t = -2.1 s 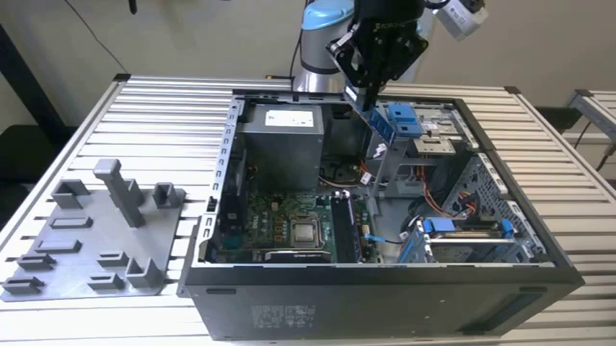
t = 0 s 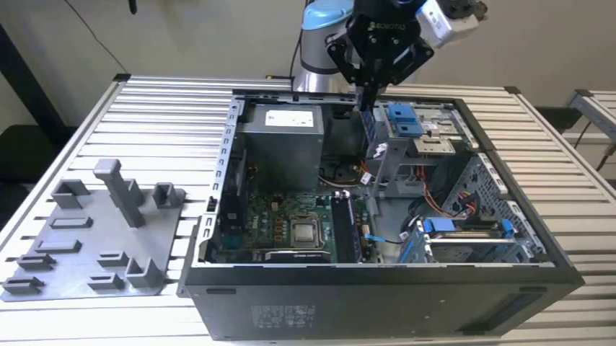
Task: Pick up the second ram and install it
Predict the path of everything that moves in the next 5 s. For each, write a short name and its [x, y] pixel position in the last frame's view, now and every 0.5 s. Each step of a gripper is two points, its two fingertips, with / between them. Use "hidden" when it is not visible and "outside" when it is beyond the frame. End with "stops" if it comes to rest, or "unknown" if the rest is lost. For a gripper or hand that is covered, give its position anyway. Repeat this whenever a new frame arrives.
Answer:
RAM stick: [369, 120] [369, 120] [369, 120] [369, 124] [369, 128] [370, 132] [371, 136] [371, 141] [372, 145] [372, 150] [371, 154]
gripper: [365, 106]/[363, 106] [365, 106]/[363, 106] [365, 106]/[363, 106] [365, 108]/[362, 107] [366, 110]/[363, 110] [367, 114]/[365, 114] [368, 118]/[365, 118] [369, 122]/[366, 122] [369, 126]/[366, 126] [369, 130]/[366, 130] [368, 133]/[366, 133]

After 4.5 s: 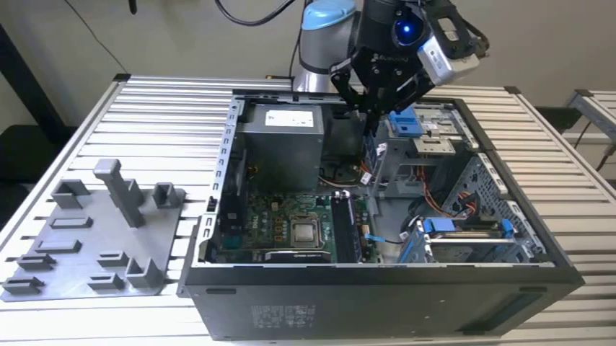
RAM stick: [372, 150] [371, 154] [370, 157] [370, 160] [369, 163] [369, 165] [368, 168] [368, 169] [368, 170] [366, 175] [365, 179]
gripper: [369, 130]/[366, 130] [368, 133]/[366, 133] [368, 137]/[365, 137] [367, 140]/[364, 140] [366, 143]/[364, 143] [366, 146]/[363, 146] [365, 149]/[363, 149] [365, 150]/[362, 150] [365, 151]/[362, 151] [364, 154]/[361, 154] [363, 157]/[360, 157]

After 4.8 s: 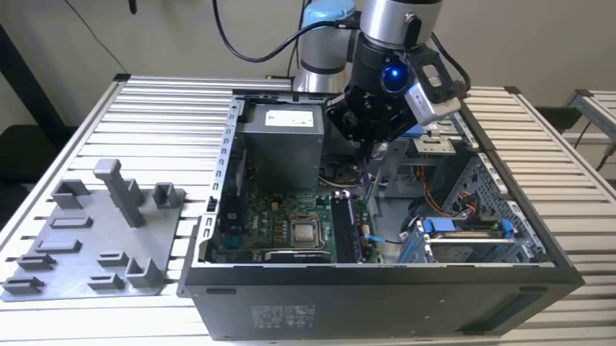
RAM stick: [365, 178] [364, 180] [363, 182] [363, 184] [362, 187] [362, 190] [361, 193] [359, 196] [358, 201] [356, 207] [355, 211]
gripper: [363, 156]/[361, 156] [362, 159]/[359, 159] [361, 161]/[358, 160] [360, 163]/[358, 163] [359, 166]/[357, 166] [358, 169]/[356, 169] [358, 172]/[356, 172] [357, 175]/[354, 175] [356, 180]/[354, 180] [355, 188]/[353, 188] [354, 194]/[351, 194]

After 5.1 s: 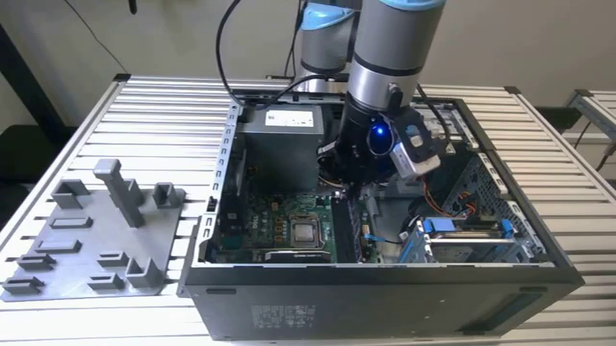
RAM stick: [354, 212] [352, 217] [349, 220] [346, 224] [345, 225] [344, 227] stops
gripper: [353, 195]/[351, 195] [351, 199]/[349, 199] [347, 203]/[345, 203] [344, 206]/[342, 206] [343, 209]/[341, 209] [343, 211]/[341, 211] stops

